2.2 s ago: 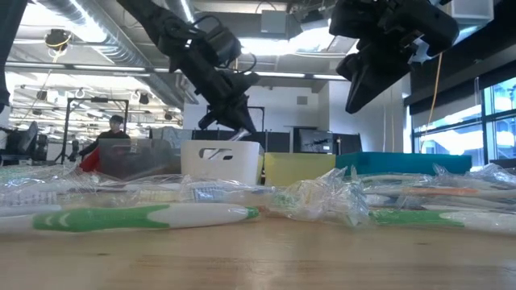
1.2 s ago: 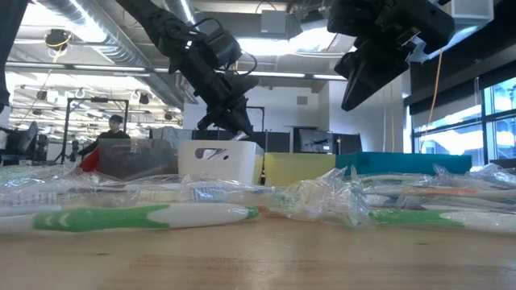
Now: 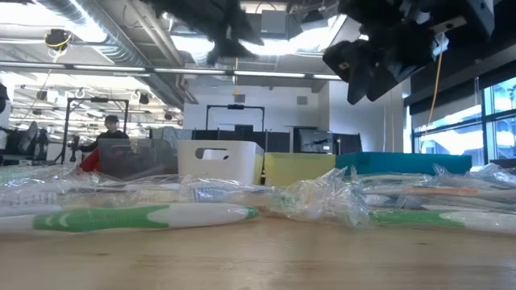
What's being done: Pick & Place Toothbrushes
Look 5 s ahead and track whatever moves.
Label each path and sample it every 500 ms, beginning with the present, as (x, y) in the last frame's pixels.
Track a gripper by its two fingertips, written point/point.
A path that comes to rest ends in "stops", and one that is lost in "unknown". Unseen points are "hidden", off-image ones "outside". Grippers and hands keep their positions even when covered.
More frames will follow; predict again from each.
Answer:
wrapped green and white toothbrush: (332, 196) (332, 196) (332, 196) (332, 196) (332, 196) (328, 191) (318, 176) (307, 139) (312, 81) (349, 56) (374, 22)
wrapped toothbrush with white bristles: (219, 195) (219, 195) (219, 195) (219, 195) (219, 195) (223, 190) (230, 179) stops
wrapped green and white toothbrush: (113, 218) (113, 218) (113, 218) (113, 218) (113, 218) (109, 219) (101, 220) stops
robot's left gripper: (259, 53)/(265, 43) (255, 21)/(258, 5) outside outside outside outside outside outside outside outside (238, 9)/outside
robot's right gripper: (369, 98)/(351, 101) (371, 81)/(352, 81) (380, 147)/(345, 140) (382, 167)/(353, 161) (365, 193)/(339, 184) (358, 197)/(343, 191) (358, 196)/(353, 195) (343, 155)/(341, 154) (369, 93)/(368, 93) (400, 60)/(398, 60) (402, 32)/(402, 32)

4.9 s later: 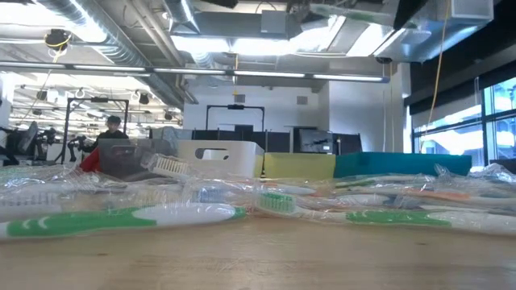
wrapped green and white toothbrush: (363, 16) (415, 62) (404, 92) (392, 123) (385, 141) hidden hidden hidden hidden hidden hidden
robot's left gripper: (235, 5)/outside (244, 22)/(246, 15) (236, 40)/(236, 33) (232, 44)/(232, 38) (232, 43)/(232, 37) (233, 43)/(232, 37) (232, 43)/(232, 37) (232, 43)/(232, 37) (232, 43)/(232, 36) (231, 42)/(230, 34) (229, 37)/(229, 28)
robot's right gripper: (397, 30)/(397, 30) (429, 72)/(430, 72) (418, 108)/(419, 109) (413, 143)/(414, 143) (410, 153)/(411, 153) (405, 171)/(406, 171) (401, 182)/(405, 183) (388, 172)/(395, 174) (399, 111)/(402, 120) (473, 85)/(462, 99) outside/(506, 136)

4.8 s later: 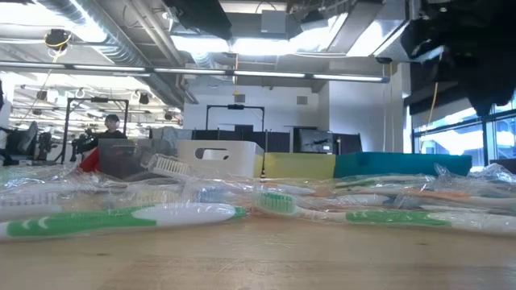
wrapped blue and white toothbrush: (489, 180) (489, 180) (489, 180) (489, 180) (490, 181) (495, 182) (500, 182) (502, 182) (503, 182) (506, 148) (442, 99)
robot's left gripper: (229, 37)/(228, 29) (237, 34)/(238, 24) (245, 32)/(246, 22) (250, 30)/(251, 21) (251, 36)/(253, 27) (251, 35)/(252, 26) (251, 35)/(252, 26) (251, 35)/(252, 26) (251, 35)/(252, 26) (250, 36)/(252, 27) (247, 28)/(247, 17)
robot's right gripper: (504, 108)/(485, 117) outside/(508, 165) outside/(514, 182) outside/(500, 182) outside/(514, 208) outside outside outside outside outside (456, 93)/(451, 94)

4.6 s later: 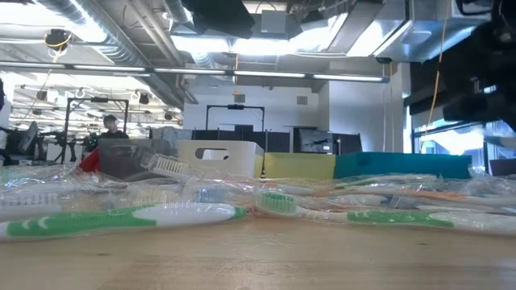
wrapped blue and white toothbrush: (506, 142) (426, 89) (345, 35) (312, 70) (295, 112) (297, 123) (296, 137) (297, 152) (298, 165) hidden hidden
robot's left gripper: (250, 36)/(252, 26) (244, 27)/(243, 16) (229, 19)/(224, 6) (222, 20)/(216, 7) (219, 23)/(213, 10) (213, 17)/(205, 2) (206, 13)/outside stops
robot's right gripper: outside (419, 71)/(416, 72) (318, 22)/(318, 23) (292, 67)/(292, 67) (277, 111)/(278, 112) (279, 115)/(281, 116) (280, 134)/(282, 135) (282, 153)/(284, 154) (279, 158)/(286, 159) (277, 158)/(287, 159) (284, 128)/(291, 132)

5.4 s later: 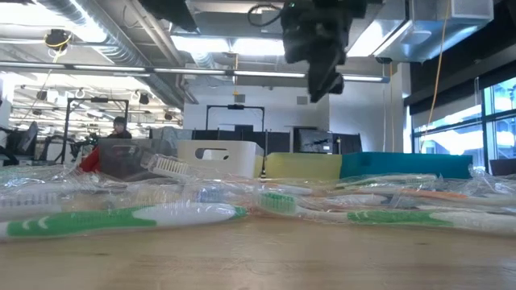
wrapped toothbrush with white bristles: (230, 180) (230, 180) (230, 180) (230, 180) (230, 180) (229, 180) (228, 180) (228, 182) (220, 146) (211, 100) (202, 55)
robot's left gripper: (192, 30)/(184, 17) (198, 40)/(192, 30) (224, 82)/(217, 77) (220, 141)/(213, 141) (214, 167)/(209, 169) (208, 171)/(205, 175) (203, 176)/(198, 180) (200, 180)/(197, 184) (200, 182)/(199, 183) (198, 151)/(198, 151) (173, 55)/(173, 55)
robot's right gripper: (313, 93)/(314, 101) (366, 76)/(363, 86) (423, 69)/(411, 78) (436, 58)/(419, 69) (429, 41)/(415, 52) (442, 11)/(421, 30) (448, 0)/(423, 23) outside/(421, 17) outside/(422, 15) (435, 1)/(423, 13) outside/(430, 8)

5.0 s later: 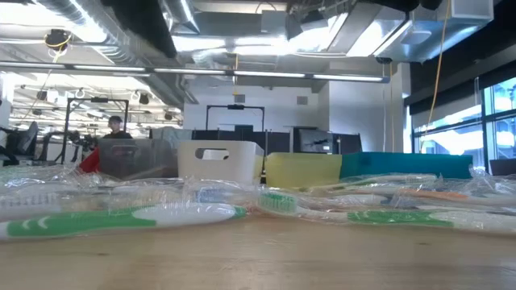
wrapped toothbrush with white bristles: (202, 55) (169, 29) (158, 58) (159, 90) (154, 130) (157, 142) (149, 156) (145, 165) (145, 168) stops
robot's left gripper: (173, 55)/(173, 55) (149, 35)/(149, 35) (140, 71)/(141, 70) (156, 99)/(156, 99) (147, 141)/(147, 141) (152, 151)/(153, 151) (152, 157)/(155, 156) (150, 159)/(156, 156) (164, 147)/(171, 140) (174, 124)/(179, 112) (192, 63)/(190, 45)
robot's right gripper: outside/(430, 8) (390, 15)/(385, 22) (369, 12)/(366, 17) outside/(353, 9) outside/(353, 6) outside/(352, 4) outside/(350, 5) outside/(351, 3) outside/(368, 0) outside/(495, 34) outside

